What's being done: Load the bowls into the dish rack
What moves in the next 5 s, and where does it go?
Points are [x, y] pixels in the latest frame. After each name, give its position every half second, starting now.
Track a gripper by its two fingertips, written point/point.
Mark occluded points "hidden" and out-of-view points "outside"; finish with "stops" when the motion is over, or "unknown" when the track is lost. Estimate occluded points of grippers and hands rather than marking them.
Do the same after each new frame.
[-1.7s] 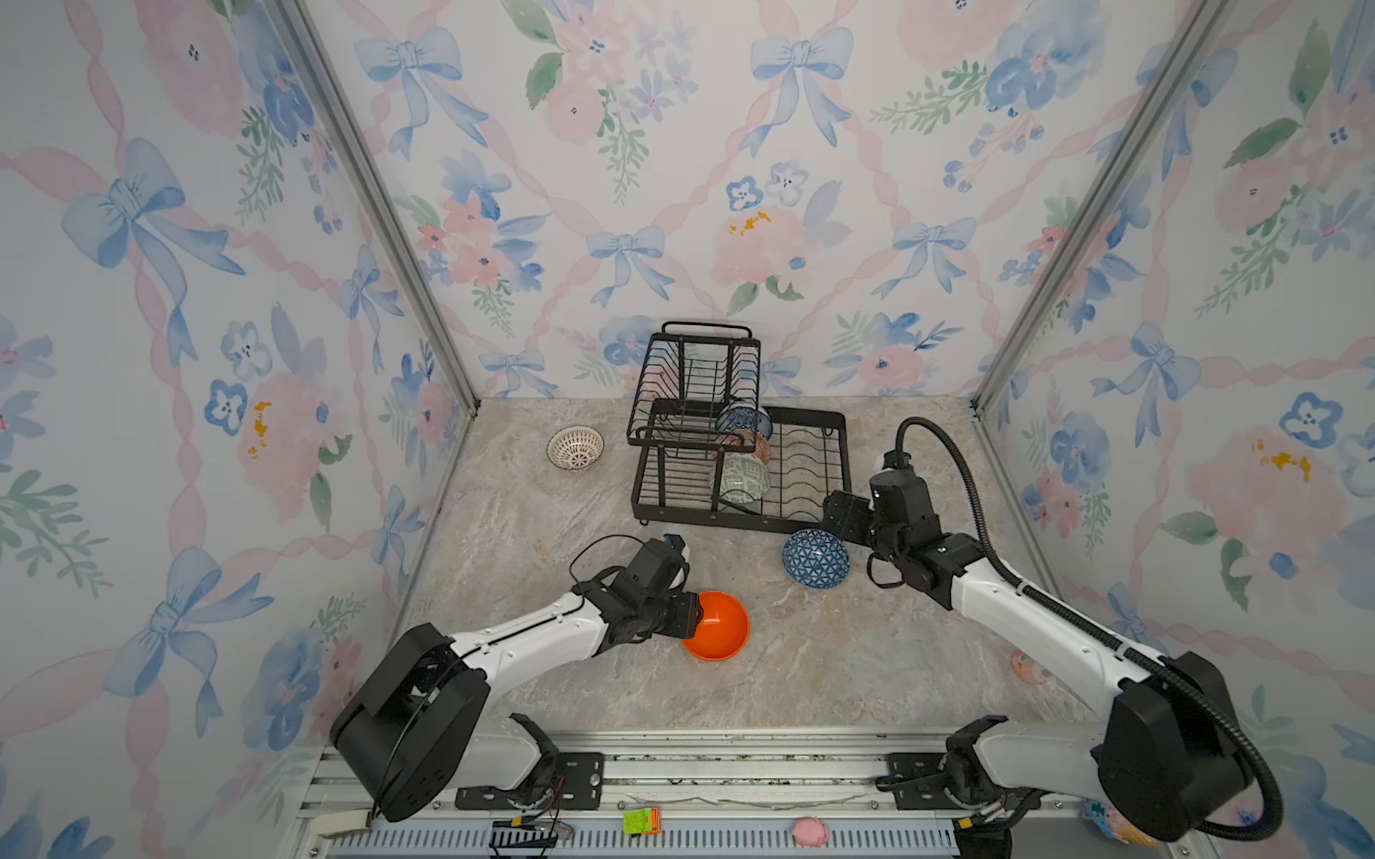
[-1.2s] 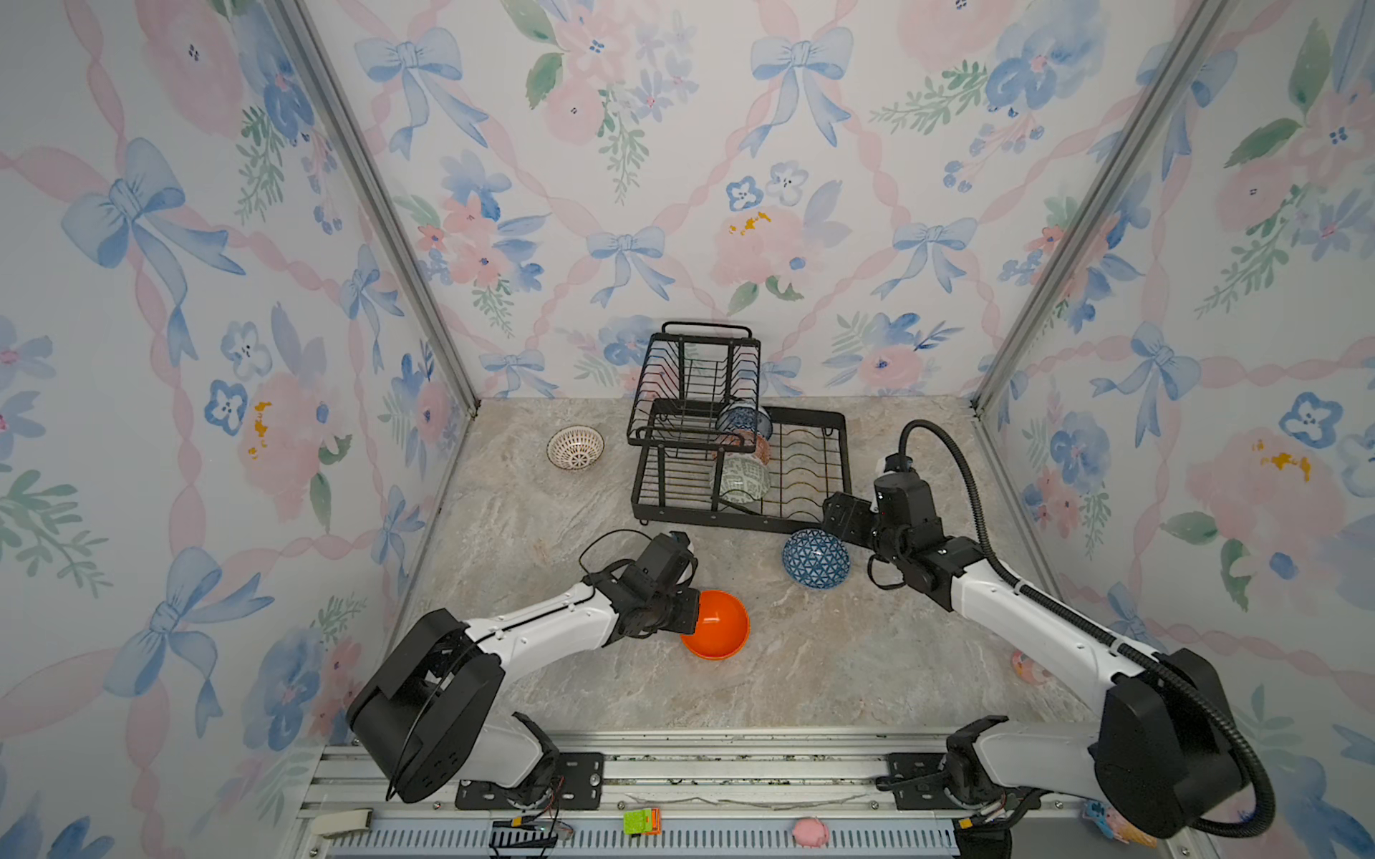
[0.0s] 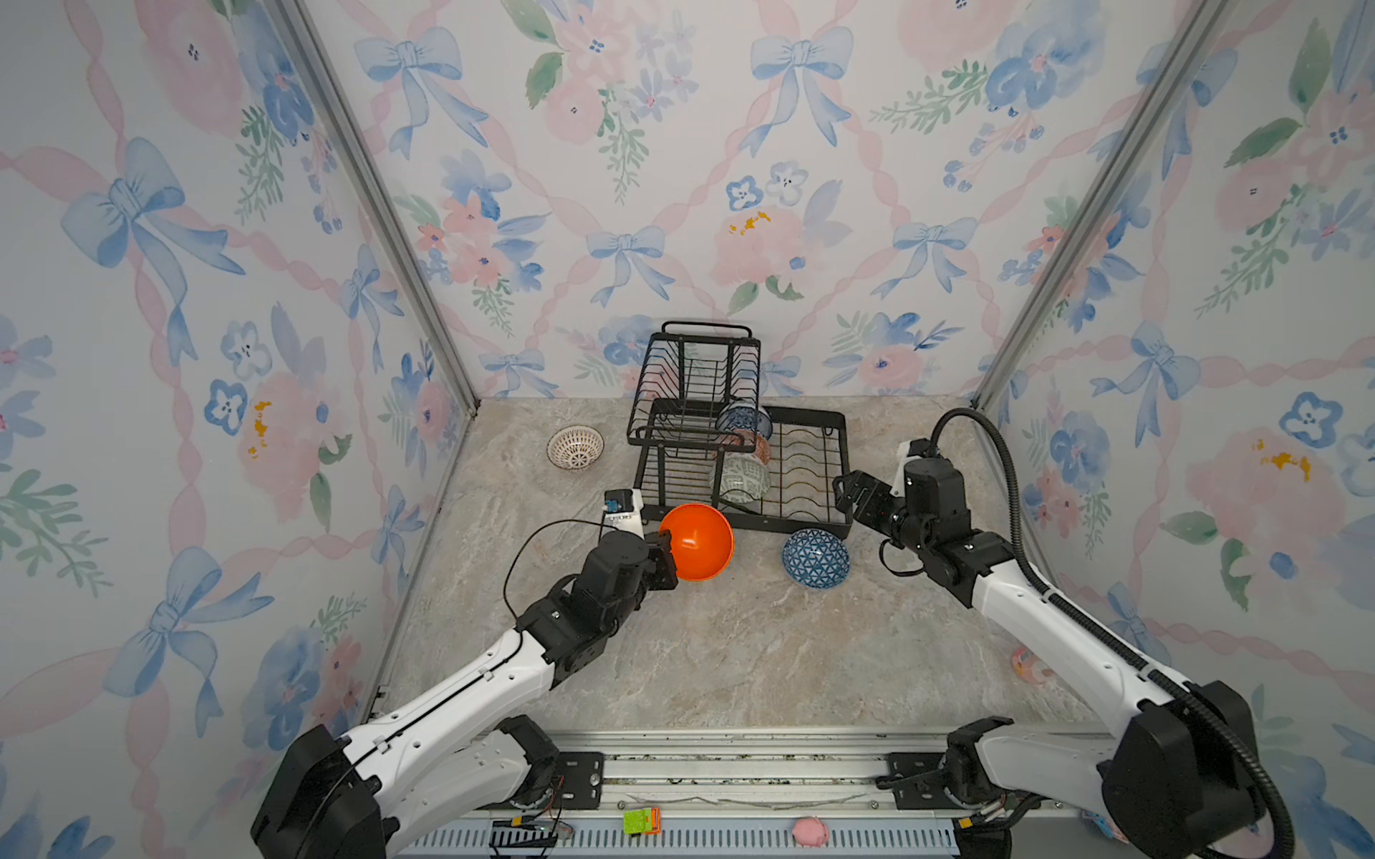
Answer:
orange bowl: [696, 541] [712, 465] [729, 401] [740, 374] [742, 377] [740, 387] [737, 390] [737, 386] [743, 378] [762, 388] [812, 406]
robot's left gripper: [665, 535]/[667, 535] [675, 462]/[677, 461] [694, 386]/[696, 386] [702, 371]/[704, 370] [707, 372]/[709, 372] [705, 386]/[708, 385] [707, 394]/[709, 394] [706, 397]/[714, 397] [702, 395]/[735, 395] [672, 413]/[737, 414] [695, 432]/[757, 442]
robot's right gripper: [835, 481]/[877, 503] [815, 397]/[846, 425] [790, 339]/[808, 378] [781, 322]/[783, 363] [762, 321]/[756, 361] [754, 335]/[749, 364] [745, 353]/[743, 360] [743, 355]/[742, 360] [752, 347]/[751, 350] [770, 365]/[770, 367] [830, 367]/[829, 369]

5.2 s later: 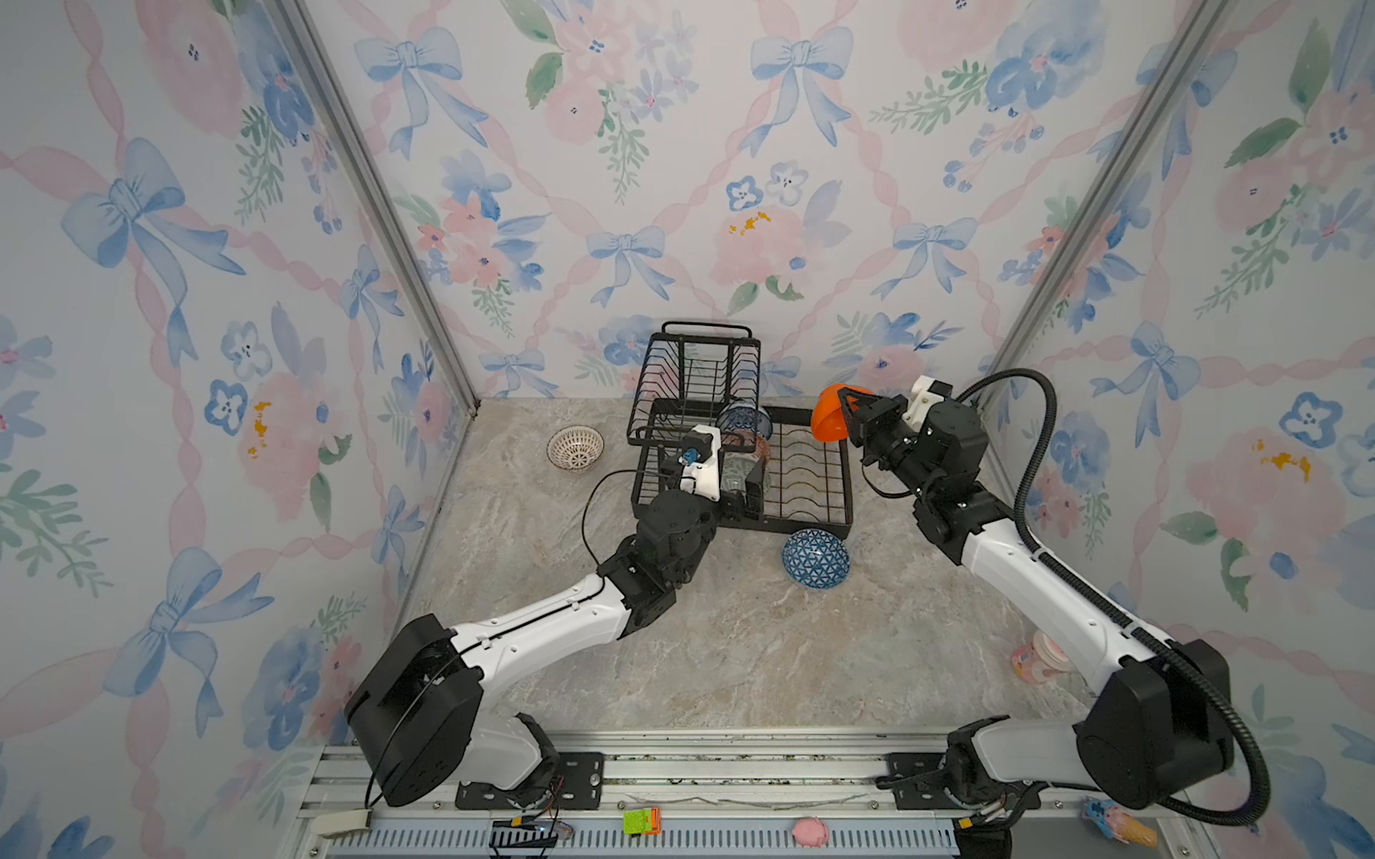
orange bowl: [836, 414] [831, 429] [814, 440] [807, 429] stops
robot's left gripper: [705, 445]/[764, 459] [712, 474]/[767, 492] [716, 487]/[770, 505] [718, 494]/[770, 512] [718, 495]/[770, 514] [708, 490]/[760, 508] [708, 492]/[759, 510] [707, 494]/[758, 510] [700, 509]/[751, 524] [692, 517]/[743, 530] [707, 529]/[758, 538]
robot's right gripper: [841, 390]/[841, 393] [834, 406]/[834, 408] [818, 418]/[818, 420] [810, 406]/[811, 408] [809, 403]/[809, 404] [799, 404]/[799, 406] [797, 403]/[797, 404] [794, 411]/[795, 413] [795, 413]/[797, 421] [802, 400]/[805, 410] [826, 409]/[838, 423]

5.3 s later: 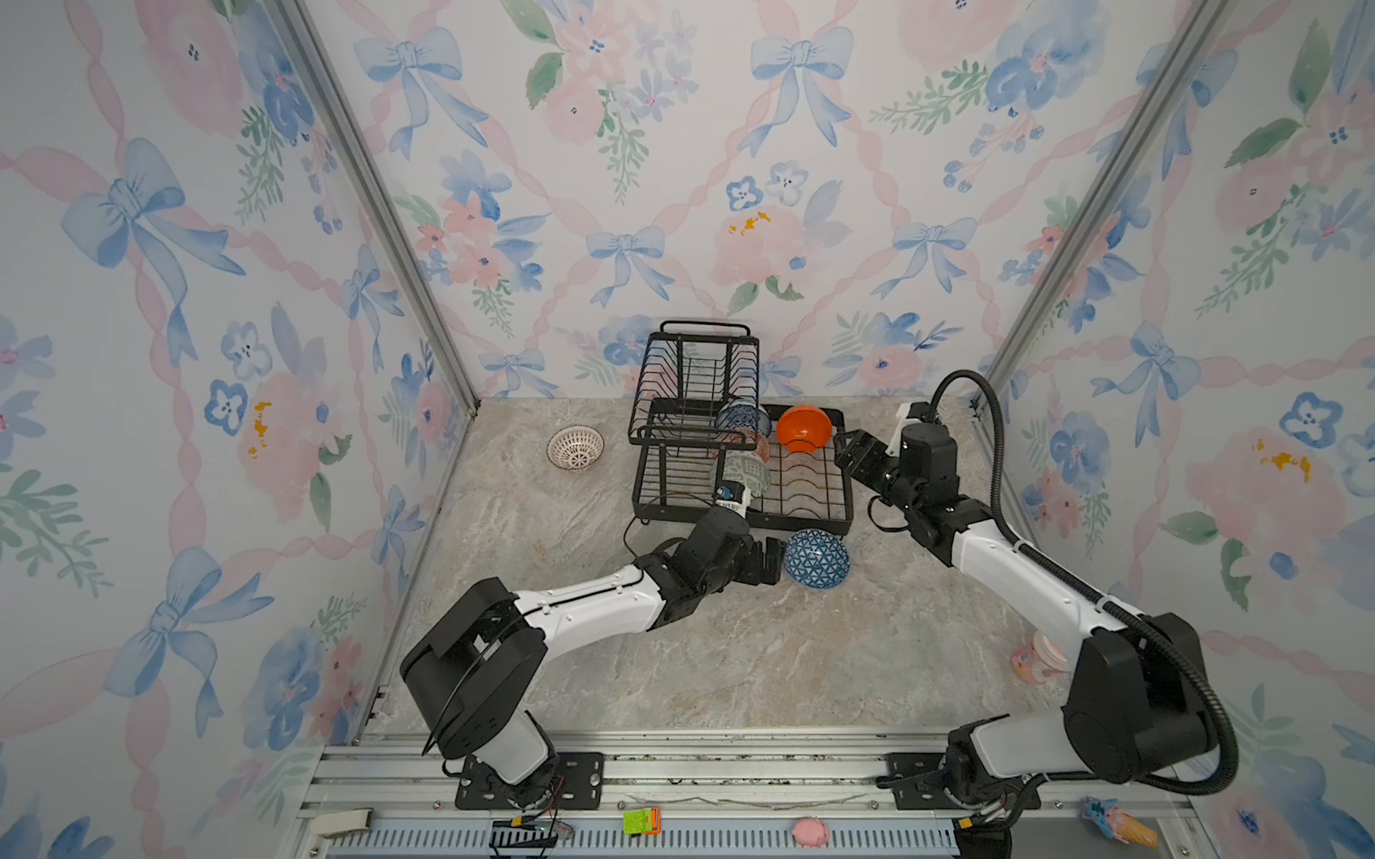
blue patterned bowl: [814, 558] [816, 559] [817, 560] [820, 561] [820, 567] [821, 553] [828, 513] [837, 475] [842, 456] [837, 452] [831, 446]
robot's left gripper: [733, 539]/[784, 547] [757, 564]/[808, 575] [769, 559]/[807, 568] [785, 556]/[802, 560] [795, 557]/[797, 558] [767, 556]/[769, 556] [775, 497]/[777, 497] [804, 469]/[806, 469] [809, 451]/[811, 451] stops
robot's right gripper: [837, 437]/[867, 456] [872, 481]/[920, 502] [909, 504]/[963, 527] [912, 506]/[967, 530] [911, 507]/[966, 530] [901, 491]/[953, 513] [891, 458]/[930, 490] [871, 428]/[889, 470] [859, 407]/[862, 449] [851, 401]/[847, 432] [841, 409]/[840, 416]

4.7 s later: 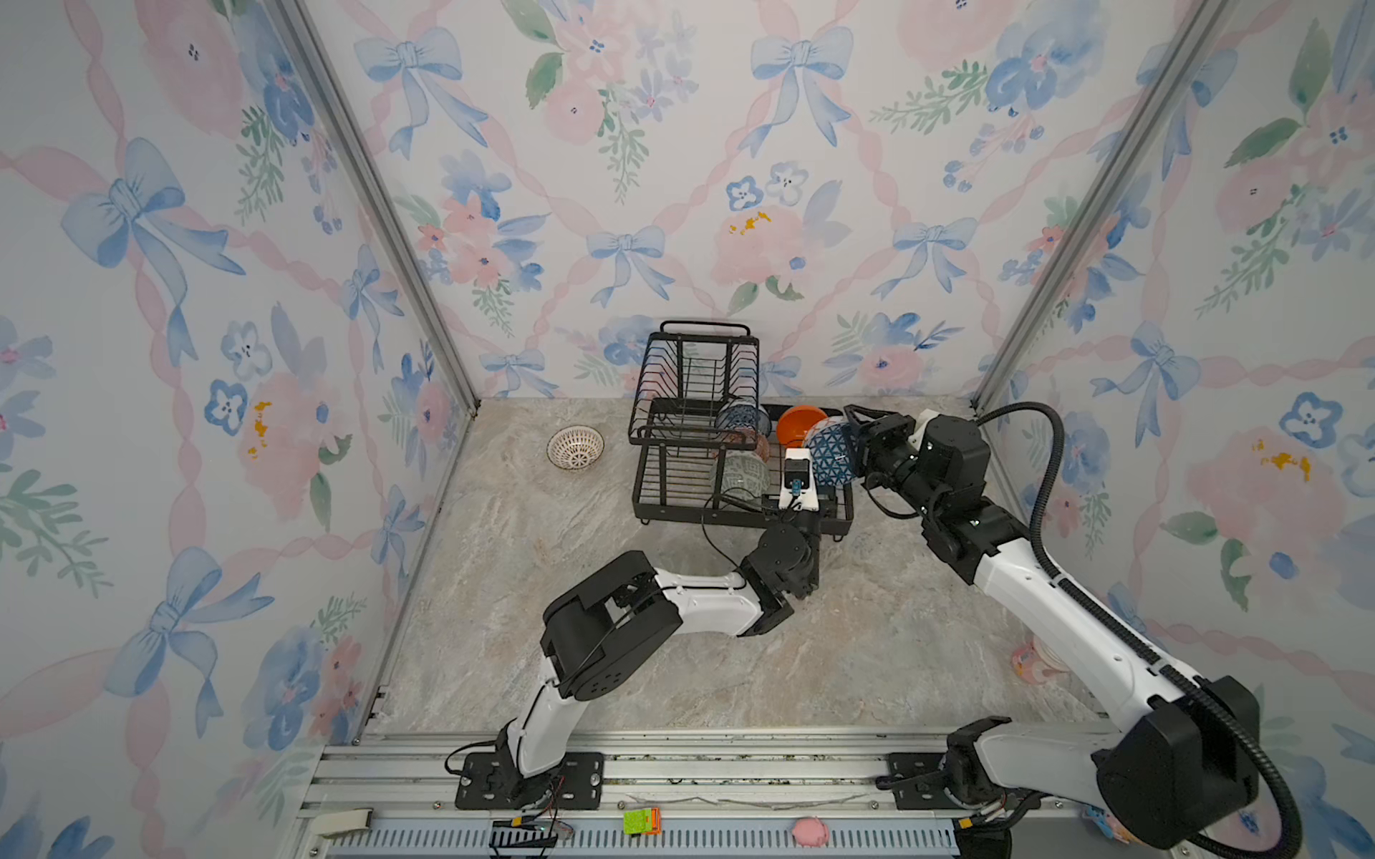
blue patterned bowl: [834, 451] [829, 442] [845, 438] [863, 433] [864, 441] [838, 444] [816, 450] [801, 452] stops
robot's left gripper: [805, 448]/[807, 448] [804, 450]/[810, 451] [788, 454]/[823, 456] [753, 457]/[819, 465] [751, 456]/[812, 472] [747, 470]/[804, 489] [743, 475]/[798, 493] [732, 486]/[786, 505] [727, 493]/[781, 511] stops
robot's right gripper: [849, 407]/[846, 427] [842, 409]/[841, 415] [852, 411]/[852, 414] [877, 403]/[877, 406] [870, 411]/[871, 414] [839, 418]/[840, 420] [810, 426]/[811, 428] [791, 429]/[791, 431] [788, 430]/[789, 432] [793, 431]/[794, 433] [798, 436]/[799, 438]

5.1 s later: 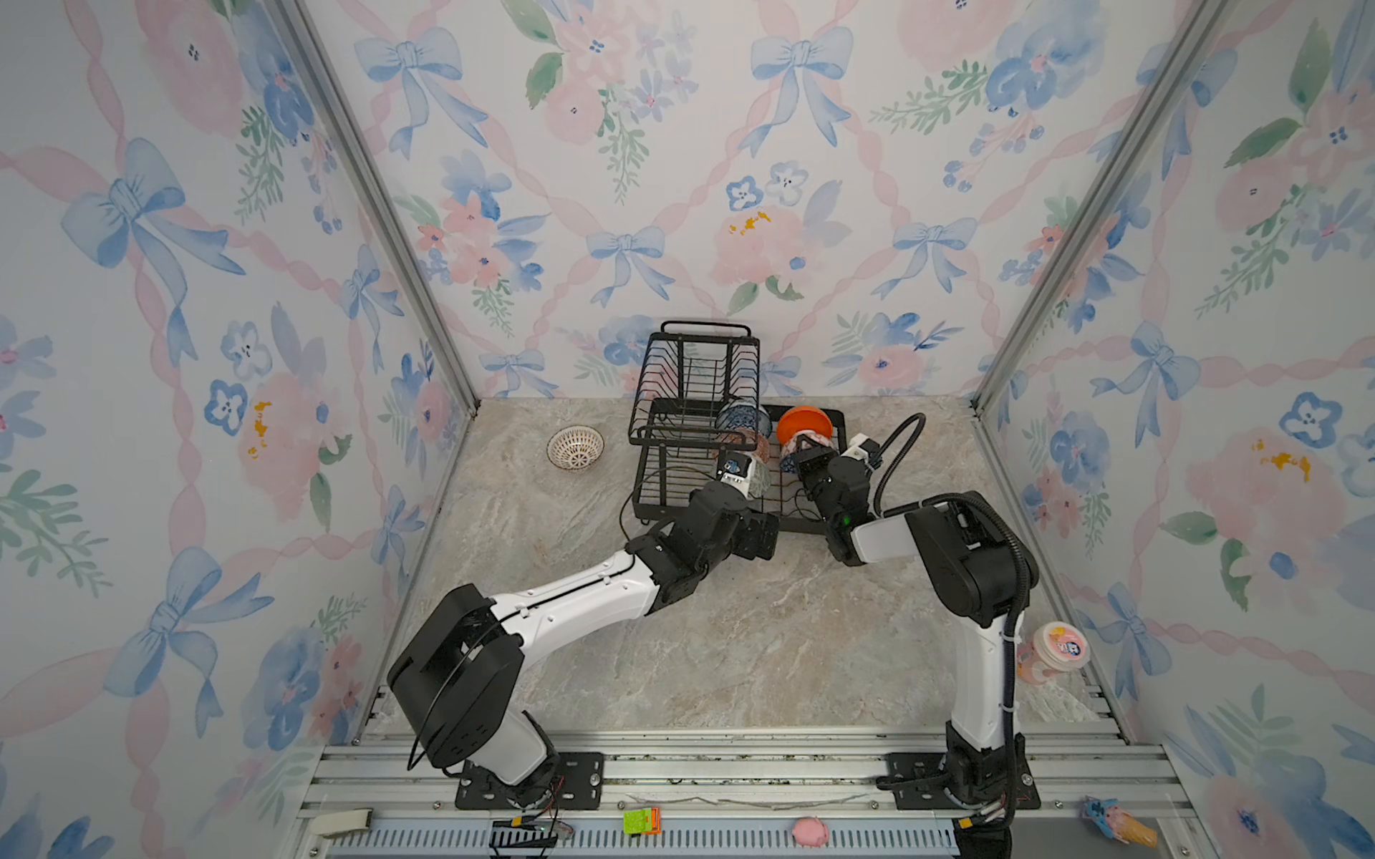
white lattice-patterned bowl: [574, 447] [574, 447] [574, 447] [574, 447] [574, 447] [574, 447] [574, 447] [575, 447] [578, 449] [578, 460] [596, 495]
robot's left gripper: [725, 498]/[778, 515] [725, 500]/[778, 517] [720, 497]/[773, 513] [699, 509]/[753, 522] [605, 508]/[654, 496] [549, 517]/[586, 481] [550, 502]/[575, 464] [556, 478]/[571, 452] [560, 478]/[565, 469] [561, 480]/[562, 479] [569, 520]/[570, 518]
robot's right gripper: [799, 437]/[799, 440] [801, 438]/[802, 446] [805, 437]/[806, 450] [823, 427]/[825, 443] [832, 424]/[851, 457] [805, 441]/[844, 455] [791, 456]/[834, 452] stops

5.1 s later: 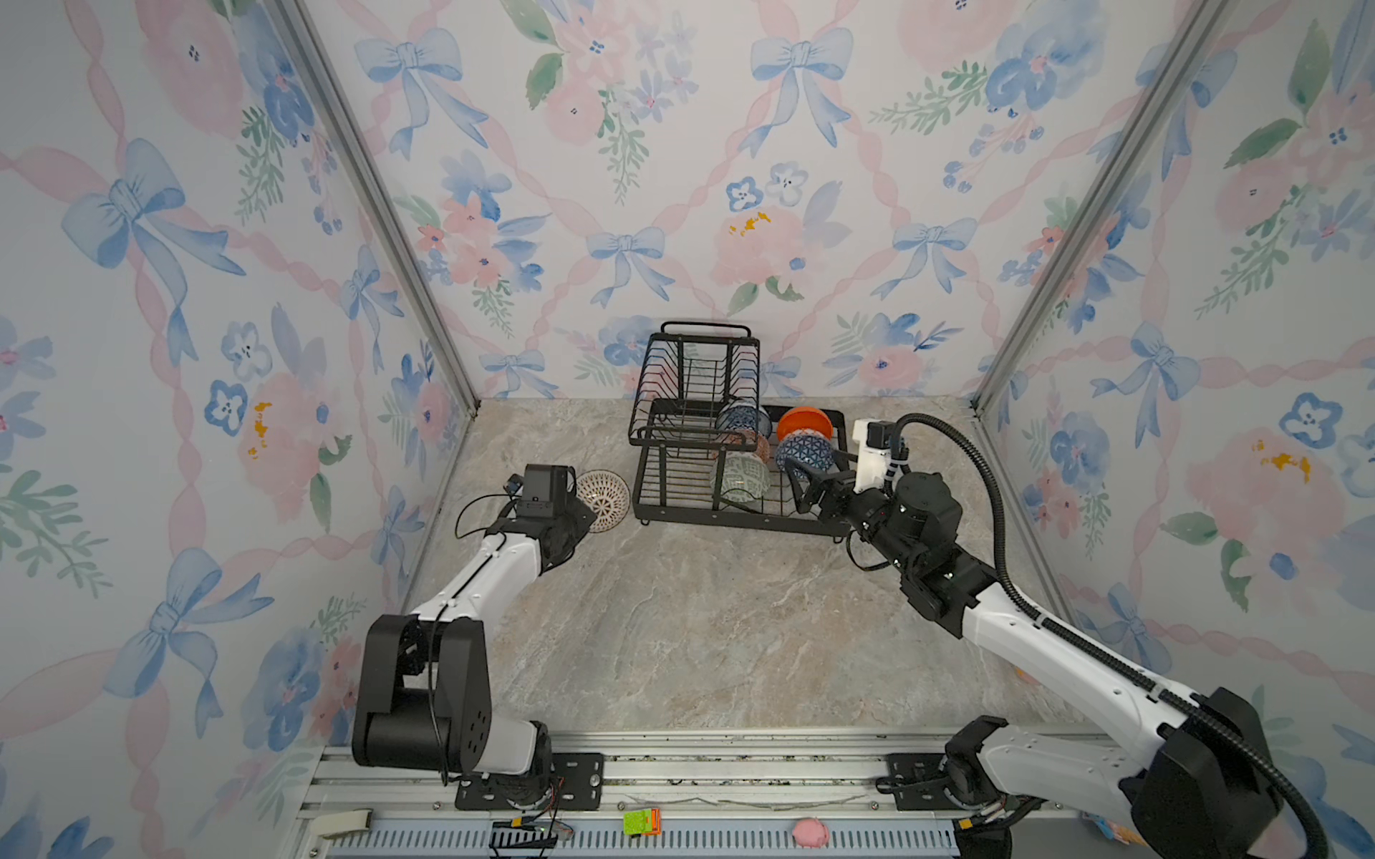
white lattice-patterned bowl: [599, 500] [590, 481] [631, 408] [678, 366] [701, 366] [725, 367] [722, 365] [728, 360] [760, 350] [819, 398] [838, 438]
robot's left gripper: [576, 524]/[577, 523] [565, 510]/[566, 508] [610, 411]/[611, 410] [654, 377]/[656, 376] [693, 372]/[695, 372] [695, 374]/[697, 374] [692, 378]/[694, 378] [680, 384]/[705, 379] [650, 404]/[712, 389] [668, 405]/[732, 402] [695, 430]/[757, 435]
robot's right gripper: [786, 461]/[830, 454] [788, 434]/[833, 434] [777, 358]/[804, 384] [772, 318]/[766, 365] [752, 310]/[737, 352] [741, 321]/[733, 343] [736, 331]/[734, 337] [740, 341]/[739, 344] [780, 327]/[779, 330] [846, 385]/[844, 388] [850, 426]/[849, 429]

